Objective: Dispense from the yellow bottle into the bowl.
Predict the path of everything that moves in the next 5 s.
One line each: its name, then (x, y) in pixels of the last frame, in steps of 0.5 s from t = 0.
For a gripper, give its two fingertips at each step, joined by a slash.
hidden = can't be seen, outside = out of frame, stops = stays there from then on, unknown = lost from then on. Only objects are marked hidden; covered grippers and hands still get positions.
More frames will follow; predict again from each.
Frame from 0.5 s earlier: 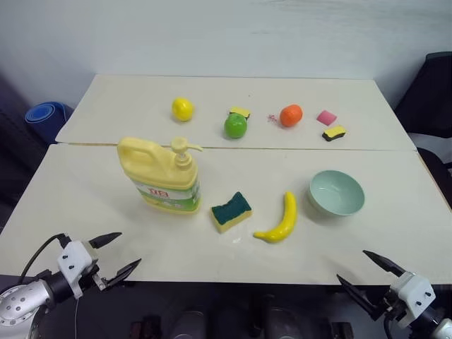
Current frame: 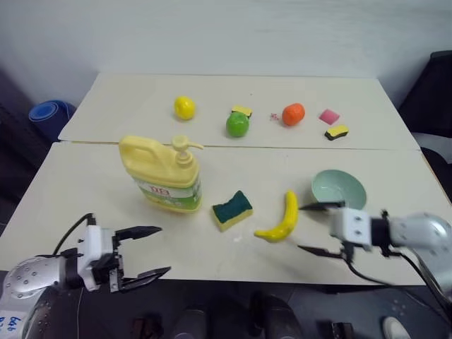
yellow banana: (282, 222) (291, 207) (299, 192) (371, 183) (399, 219) stops
large green and yellow sponge: (231, 211) (231, 211) (231, 211) (231, 211) (231, 211) (230, 212) (226, 215) (302, 186) (398, 205) (403, 205) (403, 205)
left gripper: (162, 229)/(171, 268) (173, 224)/(182, 262) (184, 218)/(193, 257) (196, 212)/(204, 250) (190, 210)/(200, 245) (175, 208)/(188, 241) (171, 203)/(186, 233) (189, 201)/(202, 236) (201, 204)/(210, 239) (179, 205)/(191, 238) (172, 201)/(186, 234)
right gripper: (299, 208)/(297, 246) (299, 196)/(294, 227) (299, 184)/(290, 208) (368, 169)/(355, 183) (350, 193)/(343, 211) (267, 191)/(267, 219) (223, 206)/(218, 219) (307, 179)/(304, 189) (401, 199)/(394, 206) (345, 184)/(331, 212) (312, 201)/(302, 211)

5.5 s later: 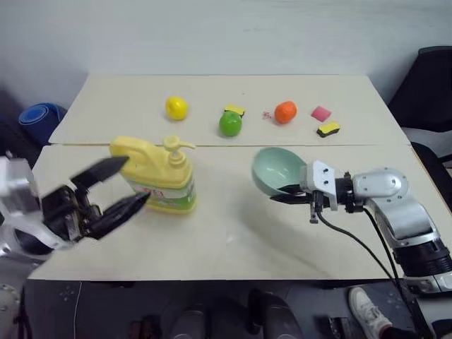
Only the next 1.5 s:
pale green bowl: (280, 172) (228, 167) (217, 158) (215, 159)
left gripper: (129, 157)/(150, 193) (155, 108)/(161, 117) (183, 126)/(185, 129) (185, 129)/(186, 132)
right gripper: (277, 189)/(270, 198) (230, 186)/(228, 196) (220, 178)/(219, 189) (219, 179)/(217, 190)

